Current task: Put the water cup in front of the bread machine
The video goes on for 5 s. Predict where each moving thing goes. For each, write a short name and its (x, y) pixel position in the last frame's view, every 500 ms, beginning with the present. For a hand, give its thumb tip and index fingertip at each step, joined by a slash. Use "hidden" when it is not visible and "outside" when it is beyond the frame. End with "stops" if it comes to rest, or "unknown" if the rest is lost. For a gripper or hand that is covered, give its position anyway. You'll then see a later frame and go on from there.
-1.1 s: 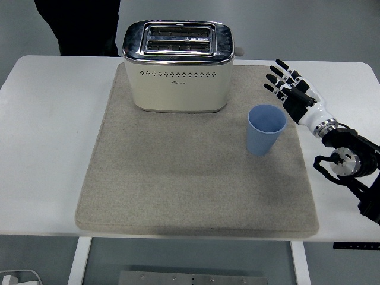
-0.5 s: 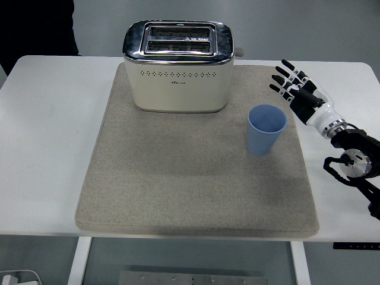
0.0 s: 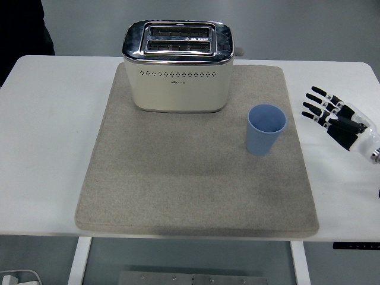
blue plastic cup: (265, 129) (265, 129) (265, 129) (265, 129) (263, 130) (260, 131) (258, 131) (252, 129) (226, 125) (181, 123) (178, 124)
black and white robot hand: (330, 121)/(312, 88) (318, 121)/(317, 91) (293, 128)/(294, 94) (275, 136)/(277, 101) (268, 137)/(270, 103) (259, 139)/(261, 105) (253, 139)/(256, 105) (246, 136)/(249, 104) (220, 131)/(224, 100) (175, 131)/(177, 97) (171, 130)/(173, 98)

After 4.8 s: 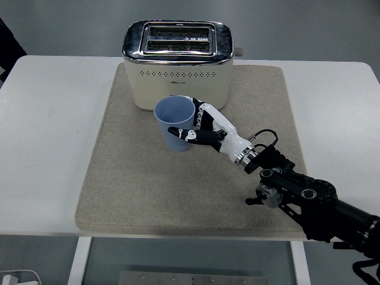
blue plastic cup: (175, 122) (181, 126) (183, 126) (183, 126) (182, 128) (181, 128) (184, 128) stops
black and white robot hand: (169, 129)/(170, 96) (174, 132)/(176, 100) (173, 133)/(178, 98) (173, 134)/(179, 96) (172, 137)/(178, 99) (176, 138)/(181, 101) (188, 137)/(193, 101) (206, 132)/(212, 98) (238, 116)/(246, 86) (265, 92)/(270, 72) (272, 88)/(261, 61)

